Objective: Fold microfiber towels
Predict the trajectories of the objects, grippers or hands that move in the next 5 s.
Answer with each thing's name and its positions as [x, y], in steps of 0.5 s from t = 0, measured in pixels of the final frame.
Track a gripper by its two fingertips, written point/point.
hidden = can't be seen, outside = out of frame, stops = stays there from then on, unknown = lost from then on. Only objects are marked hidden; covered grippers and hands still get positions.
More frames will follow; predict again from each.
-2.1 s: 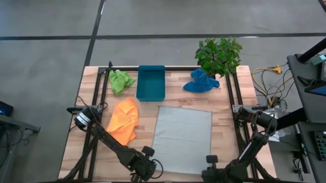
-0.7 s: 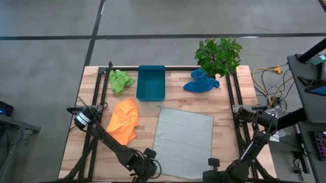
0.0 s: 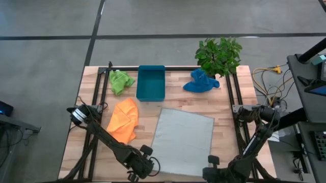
gray microfiber towel: [183, 143] [182, 145] [183, 140] [183, 136] [183, 133] [182, 131] [182, 130] [182, 129] [181, 131] [179, 134] [175, 133]
robot's left gripper: [146, 169]/[146, 169] [145, 170]/[145, 170] [149, 151]/[149, 151] [156, 135]/[156, 135] [159, 120]/[159, 120] [159, 116]/[159, 116] [161, 110]/[161, 110] [162, 105]/[161, 109] [161, 120]/[161, 121] [155, 140]/[155, 140] [155, 150]/[155, 150]
robot's right gripper: [204, 178]/[204, 178] [201, 174]/[201, 174] [203, 162]/[203, 162] [207, 147]/[207, 147] [211, 131]/[211, 131] [208, 125]/[208, 125] [209, 123]/[209, 123] [206, 122]/[209, 120] [196, 134]/[196, 134] [199, 133]/[199, 133] [189, 123]/[189, 123]

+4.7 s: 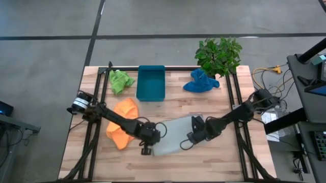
gray microfiber towel: [178, 135] [173, 132] [173, 140] [172, 142] [173, 141] [176, 136] [177, 135] [177, 135] [178, 135] [178, 135] [177, 137]
robot's left gripper: [153, 144]/[153, 144] [156, 152]/[156, 152] [164, 165]/[164, 165] [171, 143]/[171, 143] [172, 127]/[172, 127] [171, 122]/[171, 122] [169, 128]/[169, 128] [157, 155]/[155, 157] [163, 157]/[157, 164] [164, 158]/[160, 165] [162, 160]/[162, 160]
robot's right gripper: [196, 130]/[196, 130] [186, 119]/[186, 119] [179, 117]/[179, 117] [176, 149]/[176, 149] [171, 158]/[171, 158] [184, 150]/[184, 150] [186, 138]/[186, 138] [188, 137]/[188, 137] [191, 145]/[191, 145] [193, 148]/[193, 148] [194, 149]/[194, 148]

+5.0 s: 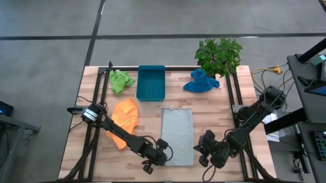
gray microfiber towel: [177, 137] [177, 137] [177, 137] [177, 138] [177, 139] [176, 143] [174, 146] [173, 147] [173, 147] [173, 146] [173, 144]
robot's left gripper: [162, 160]/[162, 160] [162, 159]/[162, 160] [162, 160]/[161, 160] [161, 160]/[161, 160] [160, 163]/[160, 163] [160, 169]/[160, 169] [161, 158]/[161, 158] [161, 155]/[161, 155] [161, 154]/[161, 154] stops
robot's right gripper: [194, 149]/[194, 148] [192, 170]/[190, 163] [194, 167]/[191, 161] [192, 163]/[192, 163] [194, 168]/[193, 168] [192, 166]/[192, 166] [189, 164]/[189, 163] [186, 174]/[184, 166] [186, 180]/[184, 169] [183, 173]/[183, 169] [185, 162]/[185, 162]

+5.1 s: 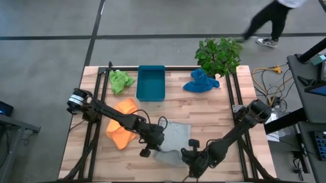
gray microfiber towel: [173, 144] [173, 140] [173, 138] [173, 137] [174, 136] [174, 136] [174, 136] [174, 136] [174, 136] [173, 137] [172, 150]
robot's left gripper: [161, 150]/[161, 150] [161, 137]/[161, 137] [160, 130]/[160, 130] [163, 127]/[163, 127] [162, 126]/[162, 126] [165, 118]/[164, 123] [161, 137]/[158, 144] [160, 142]/[157, 148] [160, 141]/[157, 148] [158, 146]/[158, 146] [154, 159]/[154, 159]
robot's right gripper: [184, 159]/[184, 159] [185, 144]/[185, 144] [188, 134]/[188, 134] [187, 131]/[187, 131] [189, 130]/[189, 129] [189, 127]/[191, 123] [182, 149]/[182, 143] [183, 156]/[182, 149] [186, 155]/[186, 149] [187, 154]/[187, 153] [188, 162]/[188, 162]

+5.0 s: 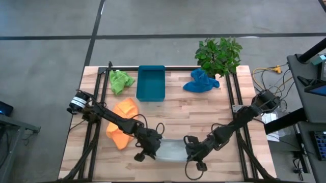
gray microfiber towel: [172, 150] [170, 143] [169, 140] [169, 140] [168, 142] [169, 140] [168, 138] [168, 136] [168, 134] stops
robot's left gripper: [154, 159]/[154, 159] [155, 150]/[155, 150] [154, 145]/[154, 145] [154, 144]/[154, 144] [156, 144]/[156, 144] [156, 135]/[156, 135] [158, 129]/[158, 129] [158, 127]/[158, 127] [158, 126]/[158, 126] stops
robot's right gripper: [188, 162]/[188, 162] [186, 153]/[186, 153] [183, 148]/[183, 148] [182, 147]/[182, 144] [180, 147]/[180, 147] [181, 148]/[181, 148] [180, 149]/[180, 149] [180, 148]/[180, 148] [181, 138]/[181, 137] [178, 134]/[178, 134] [180, 127]/[180, 127]

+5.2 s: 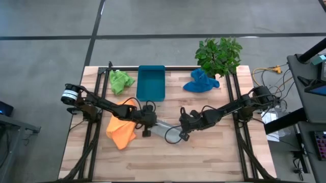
gray microfiber towel: [167, 132] [166, 130] [166, 129] [166, 127] [166, 127] [166, 127] [166, 126] [166, 126] [176, 138] [182, 145] [182, 145]
robot's left gripper: [158, 124]/[158, 124] [157, 121]/[157, 121] [158, 115]/[158, 117] [158, 108]/[159, 114] [160, 118]/[160, 118] [159, 113]/[159, 113] [156, 109]/[156, 109] [154, 114]/[154, 114] [159, 133]/[159, 133] [167, 145]/[167, 145] [172, 134]/[172, 134]
robot's right gripper: [182, 127]/[182, 127] [182, 131]/[182, 131] [181, 132]/[181, 132] [180, 126]/[180, 126] [176, 132]/[176, 132] [177, 133]/[177, 133] [177, 132]/[177, 132] [180, 139]/[180, 139] [188, 148]/[188, 148] [194, 158]/[194, 158] [195, 157]/[195, 157]

